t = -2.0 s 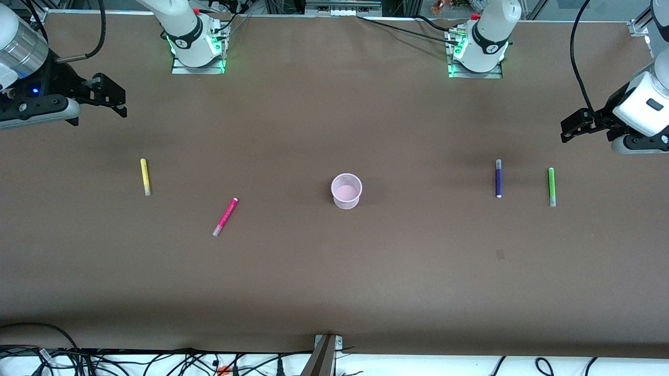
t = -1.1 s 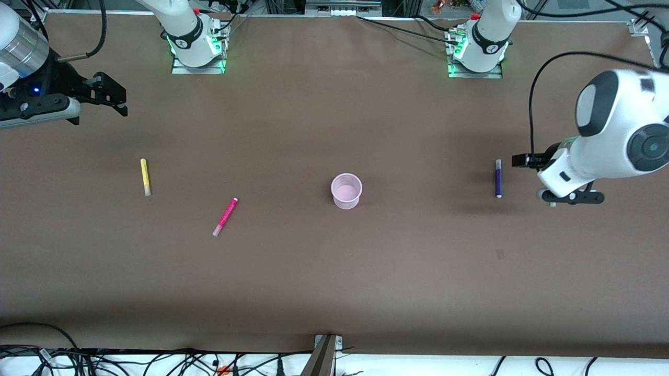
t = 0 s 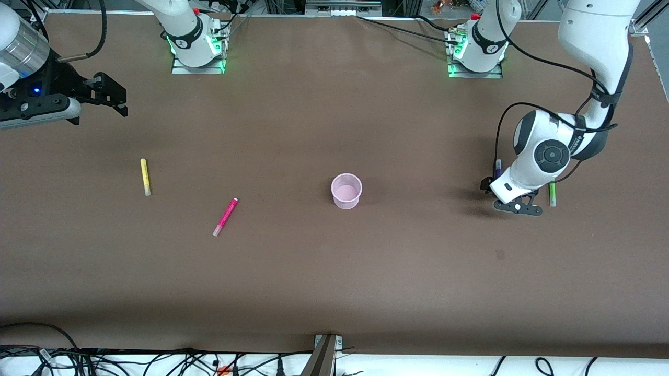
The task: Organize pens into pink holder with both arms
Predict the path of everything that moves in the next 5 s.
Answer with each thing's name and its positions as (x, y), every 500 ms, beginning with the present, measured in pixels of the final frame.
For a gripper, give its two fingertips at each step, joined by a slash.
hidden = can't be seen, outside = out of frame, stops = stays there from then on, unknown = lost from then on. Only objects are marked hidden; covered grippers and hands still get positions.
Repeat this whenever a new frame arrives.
blue-purple pen: (499, 179) (499, 179) (499, 179) (501, 175) (503, 173) hidden (388, 187) (365, 184) (338, 188) (334, 195) (339, 200)
robot's left gripper: (487, 191)/(516, 196) (490, 192)/(512, 195) (492, 192)/(506, 194) (497, 193)/(502, 194) (491, 184)/(496, 185) (445, 185)/(451, 186) (395, 193)/(400, 195) (358, 187)/(363, 190) (326, 186)/(331, 190) (329, 199)/(334, 203) (329, 200)/(335, 206)
robot's right gripper: (78, 121)/(122, 114) (78, 121)/(122, 114) (78, 121)/(122, 114) (77, 121)/(121, 114) (77, 121)/(121, 114) (78, 125)/(122, 117) (80, 126)/(124, 119) (81, 126)/(125, 118) (83, 132)/(127, 125) (85, 135)/(128, 128) (113, 161)/(151, 155)

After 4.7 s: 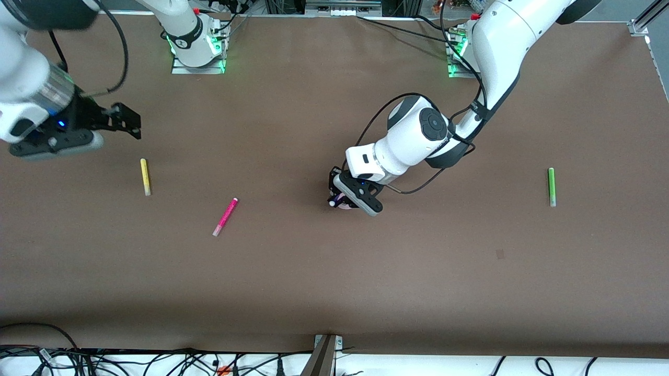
pink pen: (226, 216) (226, 216) (226, 216) (226, 216) (227, 215) (230, 214) (256, 200) (305, 174) (343, 159) (361, 167) (359, 174)
robot's left gripper: (329, 200)/(334, 204) (325, 197)/(339, 209) (351, 168)/(379, 185) (449, 164)/(484, 174) (524, 156)/(566, 158) (565, 157)/(609, 157) (561, 156)/(605, 157) (560, 158)/(604, 159) (558, 166)/(600, 165) (564, 138)/(605, 136) (558, 139)/(599, 138)
robot's right gripper: (93, 144)/(135, 137) (116, 163)/(155, 159) (170, 182)/(199, 187) (206, 199)/(229, 207) (220, 205)/(239, 212) (229, 207)/(234, 209) (247, 184)/(252, 187) (304, 156)/(307, 161) (358, 150)/(360, 155) (369, 161)/(370, 166) (365, 167)/(366, 172)

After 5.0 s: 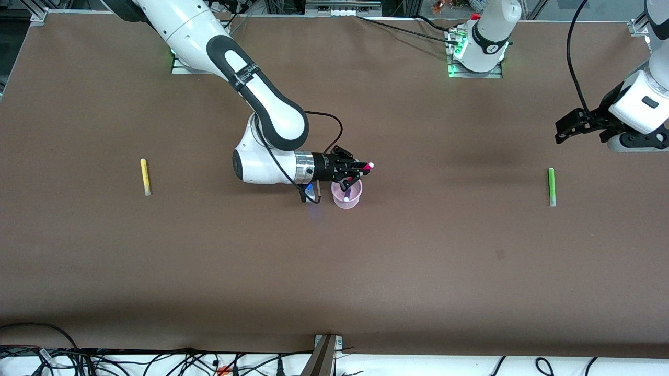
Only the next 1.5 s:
pink pen: (359, 174) (355, 178) (352, 181) (348, 185)
robot's right gripper: (365, 167)/(366, 172) (359, 170)/(363, 182) (341, 170)/(358, 189) (260, 174)/(287, 185)

